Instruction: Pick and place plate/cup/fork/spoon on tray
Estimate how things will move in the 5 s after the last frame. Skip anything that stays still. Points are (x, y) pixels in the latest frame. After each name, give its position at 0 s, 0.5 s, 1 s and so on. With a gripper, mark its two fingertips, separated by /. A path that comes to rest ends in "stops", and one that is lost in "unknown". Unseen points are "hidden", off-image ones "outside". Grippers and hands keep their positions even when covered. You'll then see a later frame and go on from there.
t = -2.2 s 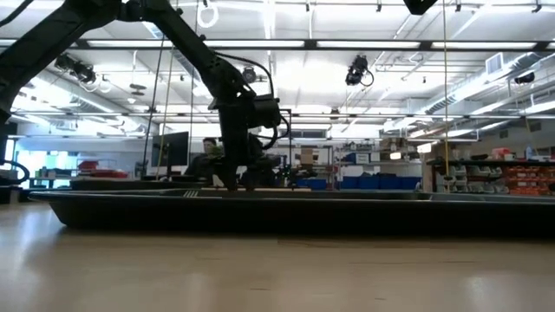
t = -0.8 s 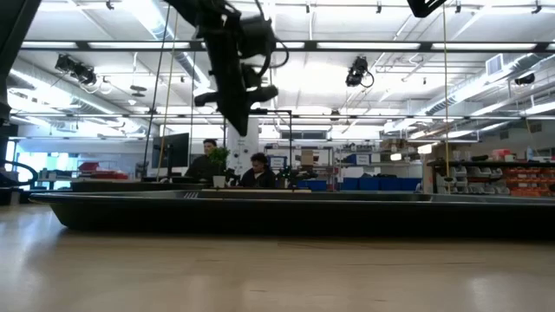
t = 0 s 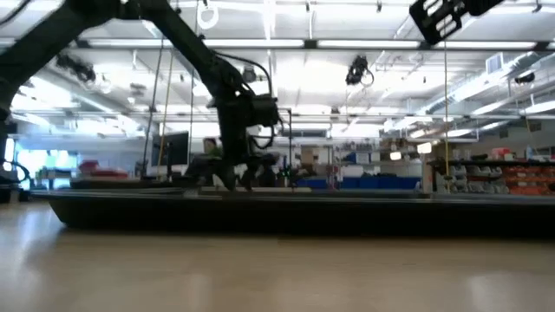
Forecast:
wooden-handled spoon: (238, 190) (238, 190) (238, 190) (238, 190) (240, 189) (240, 189) (240, 189) (240, 189) (238, 189) (236, 175) (240, 148)
robot's left gripper: (237, 202)/(250, 201) (236, 203)/(247, 203) (239, 202)/(239, 202) (239, 203)/(239, 203) (239, 180)/(239, 180) (240, 176)/(241, 176) (230, 199)/(242, 199) (230, 203)/(244, 203) (234, 203)/(238, 204) (234, 186)/(239, 187) (253, 153)/(258, 152)

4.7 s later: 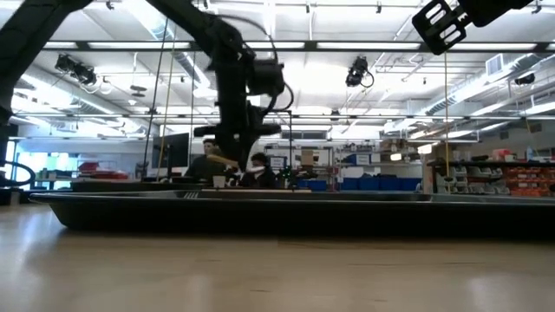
wooden-handled spoon: (235, 166) (243, 137) (209, 159) (189, 182) (190, 197) (199, 198) (205, 198) stops
dark rectangular tray: (304, 213) (304, 213) (304, 213) (304, 213) (307, 213) (315, 213) (319, 213) stops
robot's left gripper: (240, 172)/(245, 172) (253, 149)/(260, 148) (219, 154)/(229, 153) (190, 203)/(199, 204) (188, 213)/(198, 213) (183, 212)/(208, 214) (196, 174)/(227, 172) (217, 126)/(244, 121) (165, 99)/(186, 104) (175, 173)/(194, 175) (172, 187)/(191, 188)
robot's right gripper: outside outside outside outside outside outside outside outside outside outside (446, 4)/(445, 5)

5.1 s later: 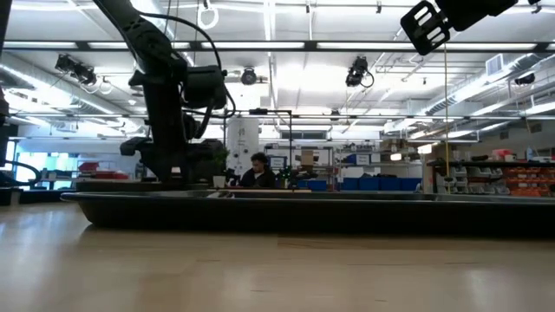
dark round plate: (141, 186) (144, 186) (142, 186) (136, 186) (134, 186) (134, 186) (134, 185) (138, 184) (194, 144) (255, 123) (296, 133)
robot's left gripper: (171, 189)/(190, 190) (183, 182)/(201, 183) (222, 171)/(239, 169) (204, 188)/(222, 188) (220, 169)/(237, 169) (185, 184)/(203, 188) (182, 192)/(194, 194) (187, 193)/(189, 193) (246, 135)/(247, 135) (305, 77)/(306, 77) (358, 62)/(359, 62)
robot's right gripper: (445, 5)/(444, 6) (446, 8)/(445, 9) (446, 8)/(445, 9) (446, 8)/(445, 9) (449, 14)/(448, 15) (453, 23)/(452, 23) (452, 21)/(451, 22) (453, 22)/(451, 23) (452, 22)/(451, 22) (434, 18)/(433, 19) outside

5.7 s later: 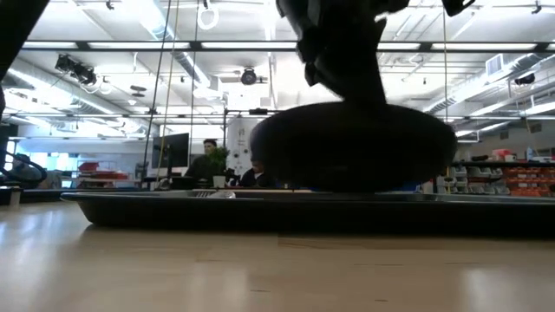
dark round plate: (353, 147) (354, 164) (355, 181) (356, 189) stops
robot's left gripper: (385, 117)/(386, 116) (385, 134)/(385, 133) (388, 130)/(395, 123) (357, 66)/(361, 56) outside outside outside outside outside outside outside

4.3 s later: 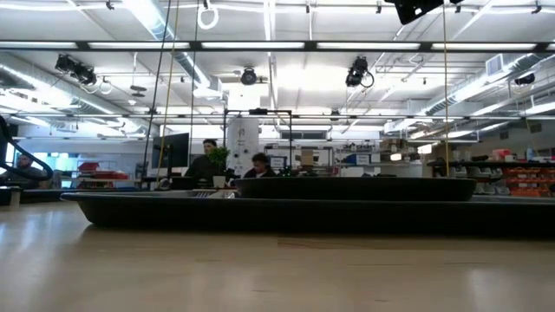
gold textured cup: hidden hidden hidden (69, 71) (259, 36) (338, 100) (327, 120) (310, 138) (274, 148) (266, 153) (265, 158)
robot's left gripper: outside outside outside (65, 33)/(64, 31) (265, 15)/(265, 14) (342, 88)/(342, 87) (379, 100)/(380, 99) (300, 132)/(300, 133) (269, 142)/(269, 142) (268, 146)/(268, 146) (268, 148)/(268, 148)
robot's right gripper: outside outside outside (457, 10)/(456, 11) (491, 74)/(490, 75) (488, 92)/(488, 92) (466, 73)/(466, 73) (457, 66)/(457, 66) (461, 65)/(461, 65) stops

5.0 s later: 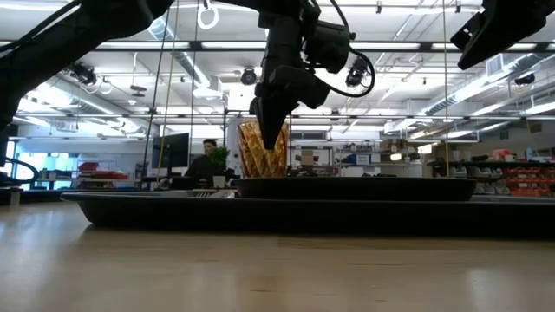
gold textured cup: (265, 158) (265, 160) (265, 163) (265, 165) (265, 165) (265, 165) (265, 165) (271, 162) (278, 160) (308, 141) (367, 137)
robot's left gripper: (268, 148)/(268, 148) (268, 148)/(269, 147) (267, 148)/(269, 147) (270, 111)/(271, 109) (258, 23)/(258, 20) (252, 20)/(252, 17) (190, 44)/(190, 44) (168, 61)/(168, 60) (170, 84)/(170, 84) (174, 81)/(174, 80) (182, 59)/(182, 58)
robot's right gripper: (463, 66)/(462, 67) (463, 66)/(462, 67) (463, 66)/(462, 67) (449, 55)/(449, 56) (393, 41)/(393, 42) (333, 58)/(333, 59) (285, 90)/(283, 90) (260, 120)/(263, 120) (264, 158)/(266, 158) (274, 140)/(275, 141) (372, 120)/(372, 120)

